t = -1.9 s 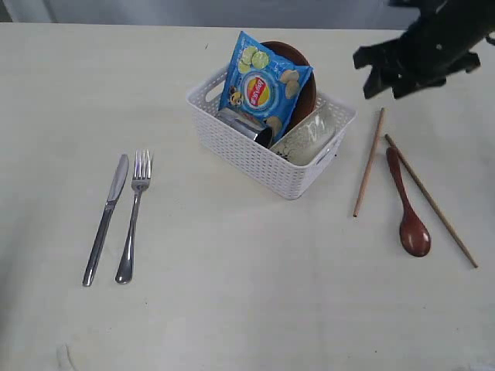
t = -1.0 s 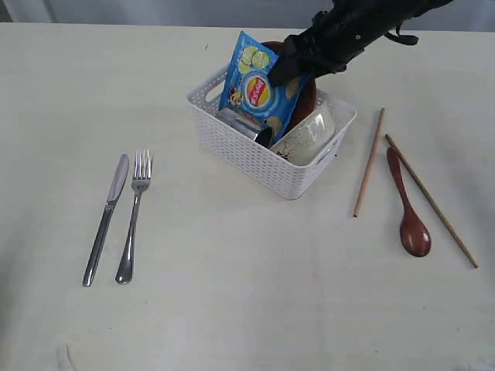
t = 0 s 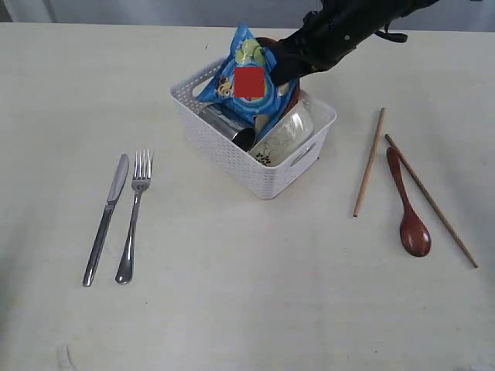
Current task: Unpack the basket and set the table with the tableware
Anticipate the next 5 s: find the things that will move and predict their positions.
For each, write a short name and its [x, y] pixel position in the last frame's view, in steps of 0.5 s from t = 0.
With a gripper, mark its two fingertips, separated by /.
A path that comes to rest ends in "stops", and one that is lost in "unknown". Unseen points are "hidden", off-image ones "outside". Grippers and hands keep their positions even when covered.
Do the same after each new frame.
blue chips bag: [249, 82] [247, 82] [249, 58] [271, 14] [341, 45] [384, 55] [374, 60] [371, 63] stops
brown wooden plate: [265, 83] [263, 86] [263, 65] [278, 27] [344, 60] [384, 70] [374, 76] [370, 79] stops
robot's right gripper: [270, 81]/[278, 80] [264, 62]/[276, 61] [266, 57]/[274, 56] outside [405, 36]/[409, 42] [413, 66]/[417, 72] [406, 63]/[420, 82] [393, 72]/[406, 91] [350, 2]/[368, 15] [272, 65]/[298, 63] [285, 109]/[311, 108]

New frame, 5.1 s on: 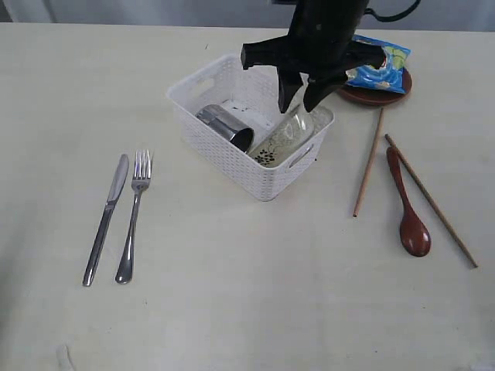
white ceramic bowl: [282, 138] [266, 134] [283, 78] [226, 168] [226, 196] [239, 199] [223, 223] [222, 222] [221, 219] stops
steel cup: [225, 128] [209, 117] [220, 122] [220, 122] [219, 120] [218, 113] stops
robot's right gripper: [279, 108]/[305, 108] [300, 130]/[303, 130] [317, 66]/[321, 65] [254, 141]/[257, 141] [258, 203]/[261, 202] [275, 182]/[279, 181] [262, 215]/[266, 214] [253, 212]/[273, 207] [249, 135]/[281, 127] [227, 96]/[253, 104] [217, 104]/[233, 110]

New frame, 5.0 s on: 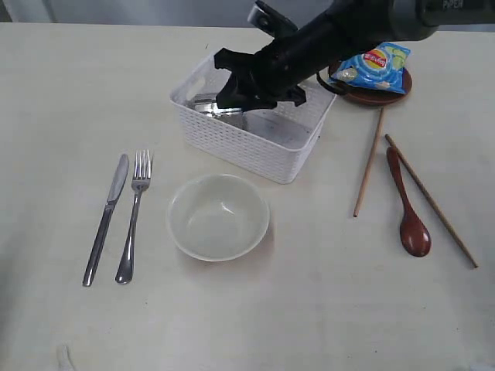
white plastic basket: [253, 117] [252, 114] [252, 114] [252, 114] [252, 114] [268, 112] stops
steel cup: [217, 111] [230, 71] [191, 42] [107, 77] [128, 94] [174, 80] [160, 92] [145, 104] [135, 111] stops
robot's right gripper: [217, 104]/[233, 110] [222, 64]/[225, 65] [156, 42]/[160, 41] [83, 79]/[88, 77] [108, 102]/[112, 100] [154, 89]/[157, 87] [128, 102]/[131, 100] [127, 119]/[130, 117] [107, 105]/[125, 94] outside [314, 51]/[314, 50]

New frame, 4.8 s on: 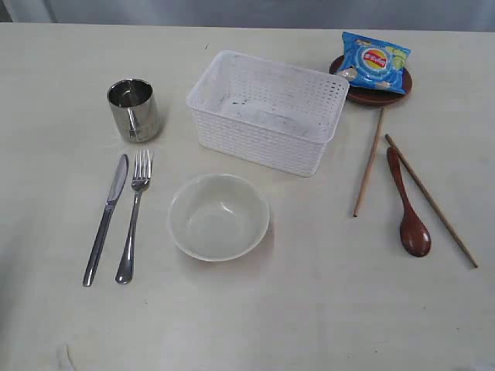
white plastic basket: [268, 112] [268, 112] [268, 112] [325, 94] [396, 71] [468, 48] [449, 58] [393, 61] [341, 65] [315, 72] [350, 74]
blue chips bag: [371, 63] [371, 63] [371, 63] [371, 63] [371, 63] [371, 63] [355, 63] [303, 71] [252, 83] [220, 90] [211, 91]
brown wooden plate: [370, 79] [370, 79] [370, 79] [370, 79] [370, 79] [370, 79] [358, 79] [309, 87] [261, 98] [230, 104] [221, 105]
wooden chopstick: [369, 162] [369, 162] [369, 162] [369, 162] [369, 162] [369, 162] [369, 162] [365, 164] [357, 165] [345, 171] [343, 172]
robot's right gripper: outside [277, 89]/[301, 71] [276, 130]/[296, 112] [285, 137]/[287, 135] [305, 52]/[306, 51] [443, 48]/[445, 48] [431, 88]/[432, 88] [348, 78]/[349, 78] [302, 86]/[303, 86] [271, 86]/[273, 87] [305, 83]/[306, 83]

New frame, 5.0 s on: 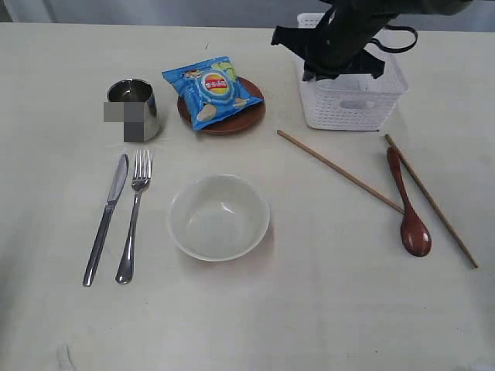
white plastic basket: [350, 74] [347, 88] [341, 91] stops
wooden chopstick: [432, 201] [440, 212] [442, 214] [442, 214] [442, 214] [442, 214] [442, 214] [442, 214] [442, 214] [442, 214] [463, 214]
robot's right gripper: [305, 83]/[306, 83] [299, 99]/[301, 100] [288, 100]/[292, 101] [275, 67]/[308, 73] [316, 40]/[332, 35] [378, 142]/[378, 142] [374, 159]/[374, 159] [414, 161]/[417, 160] [393, 191]/[415, 191] [399, 194]/[422, 194] [406, 205]/[413, 205]

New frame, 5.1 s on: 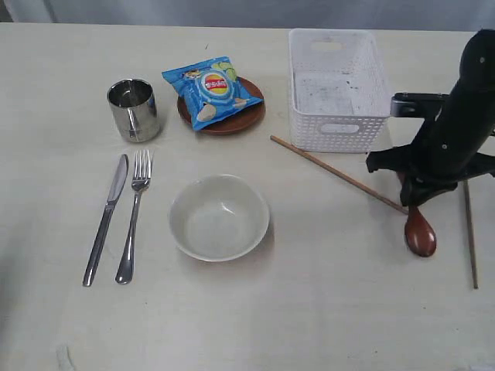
white plastic basket: [340, 91] [308, 91] [308, 91] [308, 91] [308, 91] [308, 91] [310, 93] [313, 95] [308, 97] [331, 80] [331, 80]
dark red wooden spoon: [414, 210] [319, 167] [275, 178] [230, 189] [211, 197] [209, 202] stops
robot's right gripper: [405, 201]/[411, 201] [306, 161]/[312, 159] [216, 140]/[221, 136] [205, 171]/[210, 168] [199, 148]/[224, 133] [280, 102]/[300, 84] [277, 133]/[296, 116] [260, 100]/[281, 85] [293, 141]/[293, 141] [366, 112]/[366, 112] [350, 81]/[350, 81]

